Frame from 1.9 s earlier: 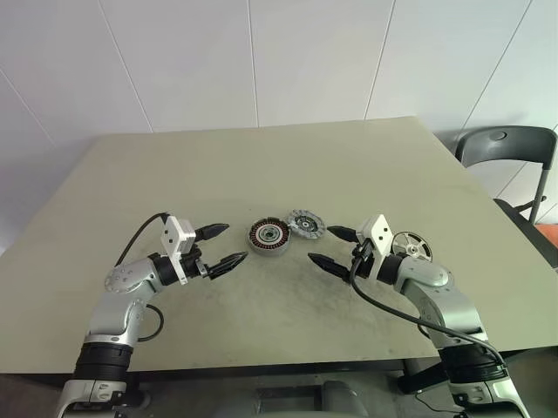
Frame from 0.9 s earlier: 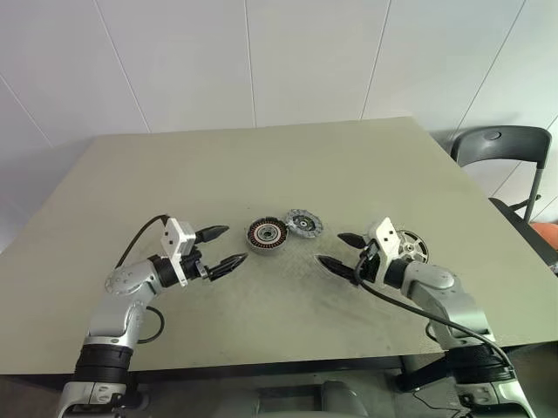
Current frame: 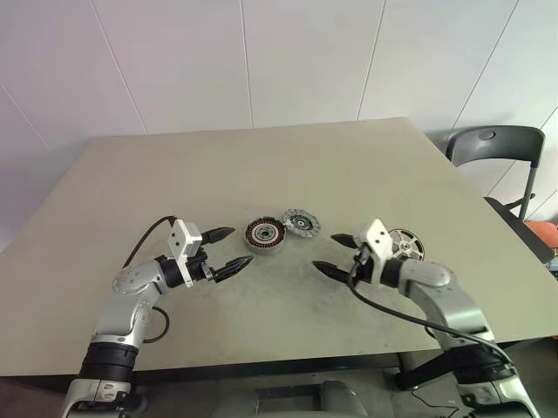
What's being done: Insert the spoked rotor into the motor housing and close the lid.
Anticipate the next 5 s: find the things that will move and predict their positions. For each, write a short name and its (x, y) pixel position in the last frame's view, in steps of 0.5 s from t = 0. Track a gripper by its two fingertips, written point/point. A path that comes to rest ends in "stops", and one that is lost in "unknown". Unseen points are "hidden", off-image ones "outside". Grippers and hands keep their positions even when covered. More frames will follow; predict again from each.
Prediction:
motor housing with copper windings: (268, 236) (265, 236) (264, 236) (266, 234) (265, 232) (262, 234) (259, 236) (258, 237) (263, 233) (264, 254) (263, 268)
round gray motor lid: (302, 223) (302, 223) (299, 223) hidden hidden hidden hidden (296, 233) hidden hidden hidden
spoked rotor: (404, 247) (404, 247) (401, 247) (398, 247) (396, 246) stops
left gripper: (235, 229)/(254, 256) (231, 228)/(250, 255) (227, 229)/(247, 254) (223, 229)/(244, 254) (221, 228)/(242, 253) (219, 229)/(241, 253) (218, 228)/(240, 253) (219, 228)/(240, 253) (214, 228)/(237, 253) (209, 236)/(231, 261) (205, 241)/(227, 266)
right gripper: (330, 236)/(312, 262) (292, 230)/(277, 261) (277, 233)/(266, 265) (273, 225)/(264, 255) (269, 218)/(262, 247) (266, 222)/(260, 247) (258, 232)/(255, 254) (262, 224)/(259, 255) (269, 219)/(264, 251) (271, 237)/(270, 273) (271, 250)/(273, 289)

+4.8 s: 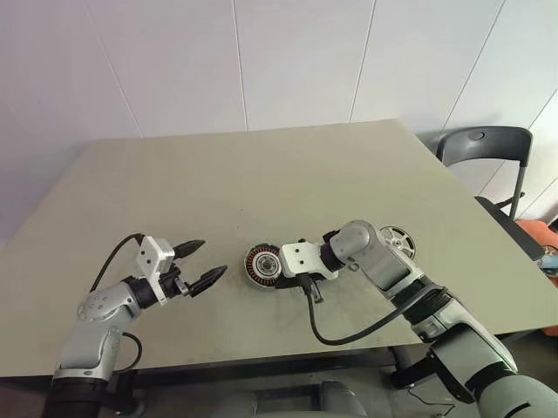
small metal ring: (353, 266) (353, 266) (358, 268) (358, 268) (358, 268) (353, 270) (318, 261) (270, 239) (268, 251) (266, 262) (265, 267)
left gripper: (206, 241)/(228, 266) (203, 241)/(225, 266) (207, 242)/(228, 266) (219, 229)/(239, 251) (209, 237)/(229, 259) (208, 242)/(227, 265) (203, 246)/(222, 270) (213, 231)/(233, 255) (212, 234)/(232, 257) (211, 237)/(232, 260) (206, 243)/(226, 266)
right gripper: (272, 248)/(273, 286) (269, 253)/(274, 295) (292, 240)/(287, 259) (340, 253)/(330, 270) (359, 259)/(349, 275) (351, 267)/(346, 274) (318, 255)/(315, 265) (270, 234)/(265, 243) (266, 246)/(263, 254) (262, 257)/(260, 266) (263, 258)/(259, 270)

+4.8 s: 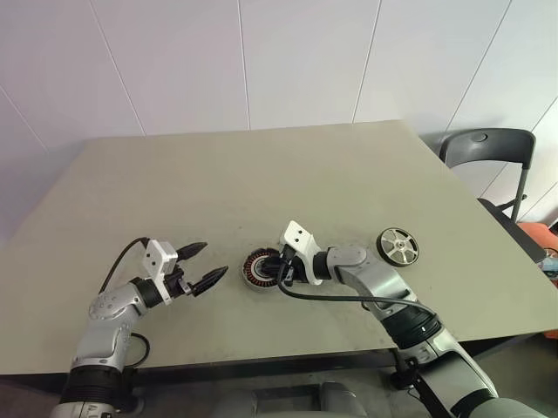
spoked rotor: (398, 246) (398, 246) (398, 246) (398, 246) (398, 246) (398, 246) (398, 246) (396, 244) (389, 241) (363, 238) (277, 238)
left gripper: (208, 244)/(228, 266) (204, 243)/(223, 265) (203, 240)/(224, 263) (204, 230)/(225, 252) (200, 244)/(220, 267) (208, 238)/(228, 263) (227, 239)/(245, 266) (228, 237)/(246, 261) (228, 237)/(246, 263) (225, 235)/(243, 260) (218, 227)/(239, 251)
right gripper: (262, 262)/(259, 270) (266, 253)/(259, 271) (266, 252)/(259, 269) (262, 259)/(260, 266) (262, 261)/(261, 267) (282, 234)/(281, 238) (363, 259)/(365, 264) (380, 247)/(384, 263) (391, 241)/(394, 258) (369, 240)/(372, 251) (286, 241)/(291, 250)

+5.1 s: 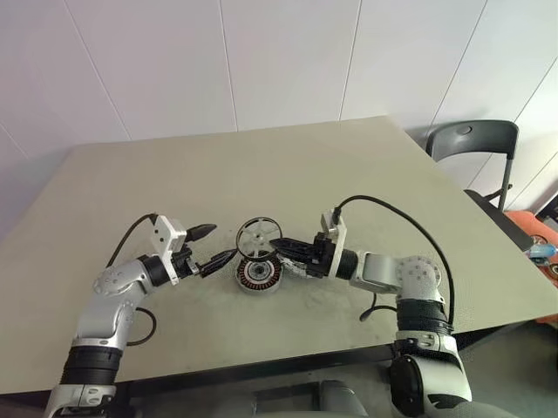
round gray motor lid: (301, 261) (299, 259) (299, 259) (299, 259) (296, 259) (296, 259) (296, 250) (300, 246) (300, 246) hidden (297, 246)
spoked rotor: (260, 239) (245, 257) (256, 259) (255, 263) (255, 267) (255, 267) (260, 265) (267, 268) stops
left gripper: (217, 226)/(238, 249) (209, 235)/(231, 259) (200, 241)/(221, 265) (211, 235)/(232, 259) (201, 238)/(222, 263) (192, 244)/(213, 266) (204, 251)/(223, 273) (201, 249)/(221, 273) (223, 217)/(245, 241) (213, 214)/(235, 238) (208, 219)/(228, 243)
right gripper: (269, 241)/(275, 250) (253, 253)/(260, 264) (266, 259)/(272, 268) (263, 263)/(270, 273) (264, 262)/(269, 275) (262, 262)/(269, 276) (266, 255)/(274, 265) (281, 261)/(284, 266) (268, 243)/(269, 247) (261, 248)/(260, 254) (255, 255)/(253, 260)

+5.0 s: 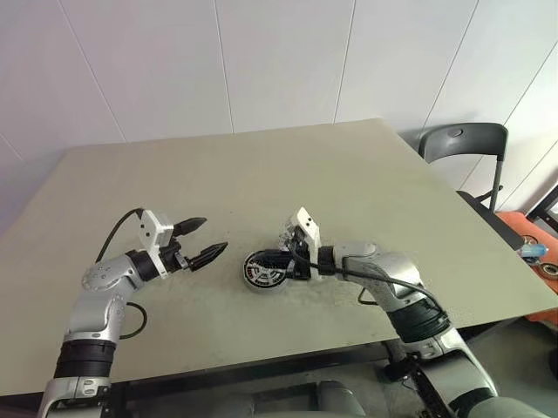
round gray motor lid: (297, 246) (297, 246) (297, 246) (299, 248) (304, 255) (309, 266) (315, 278) (318, 282) (319, 281) (317, 271) (312, 255)
left gripper: (208, 219)/(228, 243) (211, 233)/(230, 257) (203, 250)/(221, 273) (205, 244)/(222, 267) (209, 247)/(227, 271) (208, 243)/(227, 267) (208, 239)/(227, 264) (203, 239)/(222, 264) (218, 245)/(237, 269) (224, 233)/(245, 258) (225, 221)/(246, 246)
right gripper: (255, 255)/(253, 260) (273, 250)/(268, 275) (282, 256)/(279, 293) (280, 250)/(277, 286) (279, 249)/(275, 283) (279, 253)/(276, 289) (279, 258)/(277, 294) (277, 284)/(279, 299) (290, 311)/(293, 317) (296, 297)/(299, 302) (295, 270)/(300, 278)

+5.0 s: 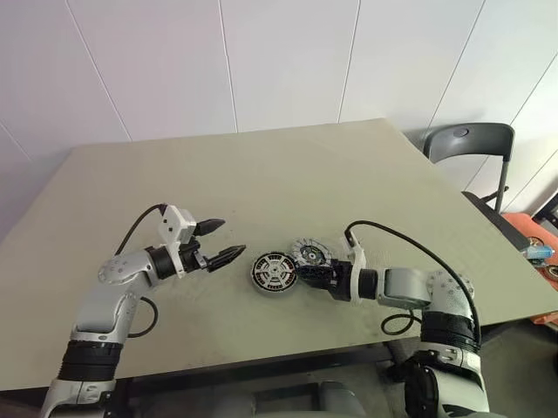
motor housing with copper windings: (274, 274) (271, 274) (270, 273) (270, 273) (269, 272) (271, 271) (277, 268) (282, 266) (285, 267) stops
round gray motor lid: (312, 255) (309, 254) (306, 253) (303, 246) (294, 233) (288, 231) (288, 237) (288, 244) (287, 255) (287, 265) (287, 265)
spoked rotor: (274, 272) (271, 272) (270, 272) (270, 271) (269, 270) (271, 268) (277, 265) (282, 263) hidden hidden hidden
right gripper: (295, 270)/(300, 278) (298, 269)/(303, 279) (294, 258)/(306, 273) (297, 252)/(307, 263) (293, 251)/(296, 256) (291, 249)/(294, 253) (296, 249)/(298, 253) (301, 249)/(303, 254) (296, 259)/(296, 270) (284, 253)/(280, 266) (282, 246)/(268, 276)

